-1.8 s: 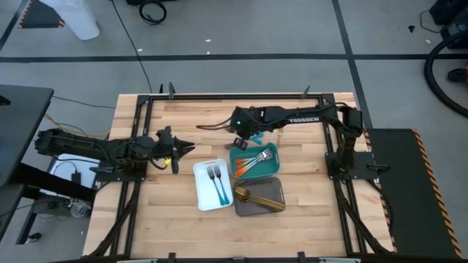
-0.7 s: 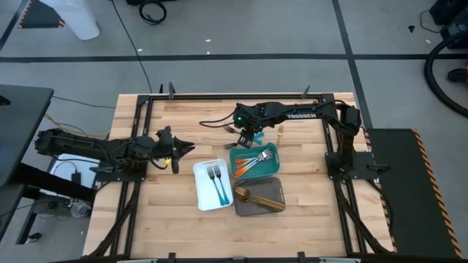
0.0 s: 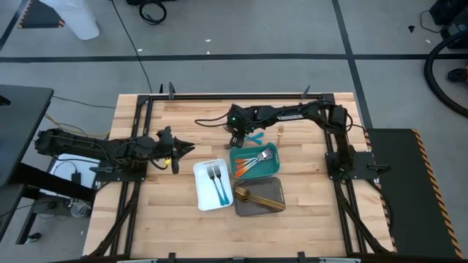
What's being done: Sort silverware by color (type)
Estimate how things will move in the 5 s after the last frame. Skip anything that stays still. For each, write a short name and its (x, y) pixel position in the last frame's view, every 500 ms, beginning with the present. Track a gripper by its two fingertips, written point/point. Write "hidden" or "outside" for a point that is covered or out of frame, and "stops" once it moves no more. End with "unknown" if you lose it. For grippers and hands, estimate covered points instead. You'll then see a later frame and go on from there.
teal-handled fork: (244, 135) (244, 135) (244, 135) (244, 135) (244, 134) (244, 133) (245, 132) (237, 138) (224, 149) (212, 160) (209, 166)
robot's right gripper: (234, 135)/(236, 129) (235, 137)/(238, 131) (241, 135)/(244, 129) (243, 135)/(245, 130) (246, 133)/(246, 133) (247, 131)/(247, 130) (244, 132)/(244, 132) (240, 132)/(240, 132) (218, 145)/(218, 145) (211, 161)/(211, 161) (209, 167)/(209, 167)

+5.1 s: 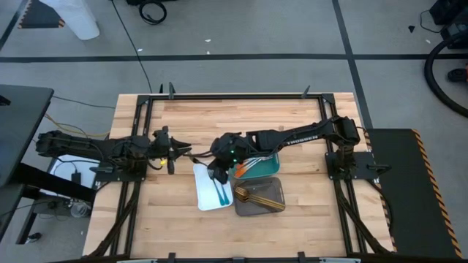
teal-handled fork: (208, 167) (207, 168) (204, 169) (205, 172) (204, 177) (207, 179) (210, 180) (212, 180) (211, 180) (210, 180) (214, 182)
robot's right gripper: (208, 168)/(208, 167) (208, 169)/(208, 169) (206, 171)/(207, 170) (206, 172)/(206, 171) (203, 177)/(203, 177) (207, 180)/(208, 179) (209, 183)/(210, 183) (212, 182)/(213, 182) (209, 179)/(209, 179) (212, 182)/(212, 182) (214, 184)/(214, 183)

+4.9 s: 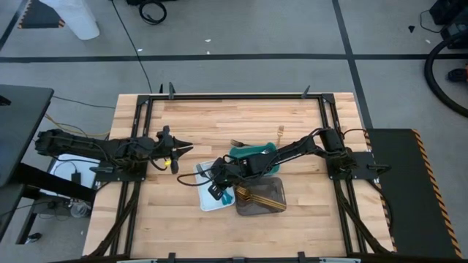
robot's right gripper: (214, 184)/(214, 183) (215, 183)/(217, 182) (212, 181)/(214, 178) (220, 167)/(222, 163) (243, 138)/(245, 134) (260, 131)/(262, 127) (274, 126)/(276, 123) (280, 127)/(282, 125) (281, 129)/(284, 127) (281, 131)/(284, 129) (280, 135)/(287, 131)

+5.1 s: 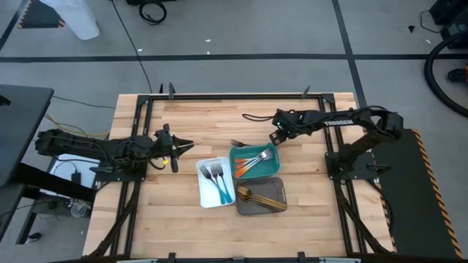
robot's right gripper: (279, 135)/(287, 132) (277, 139)/(285, 135) (277, 134)/(285, 130) (284, 137)/(291, 134) (273, 142)/(280, 140) (274, 141)/(281, 139) (277, 140)/(284, 137) (276, 140)/(283, 137) (276, 141)/(282, 136) (274, 146)/(277, 139) (274, 151)/(275, 145)

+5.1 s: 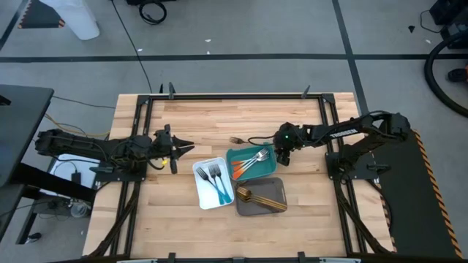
gold fork: hidden hidden hidden (292, 150) (292, 149) (292, 146) (283, 146) (273, 148) hidden hidden (262, 198)
robot's right gripper: (275, 152)/(277, 146) (283, 154)/(285, 148) (282, 144)/(287, 140) (288, 145)/(293, 141) (290, 146)/(290, 146) (289, 144)/(289, 144) (281, 140)/(282, 140) (269, 153)/(269, 152) (261, 176)/(261, 176) (262, 192)/(262, 192) (259, 196)/(259, 196)

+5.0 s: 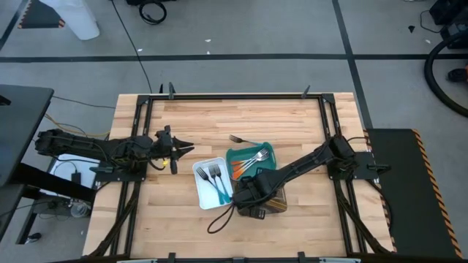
robot's right gripper: (259, 196)/(259, 196) (255, 195)/(256, 194) (257, 196)/(257, 195) (256, 197)/(257, 194) (258, 197)/(259, 194) (257, 197)/(258, 193) (256, 197)/(259, 190) (257, 190)/(259, 182) (255, 179)/(256, 171) (255, 172)/(255, 164) (255, 154)/(256, 147)

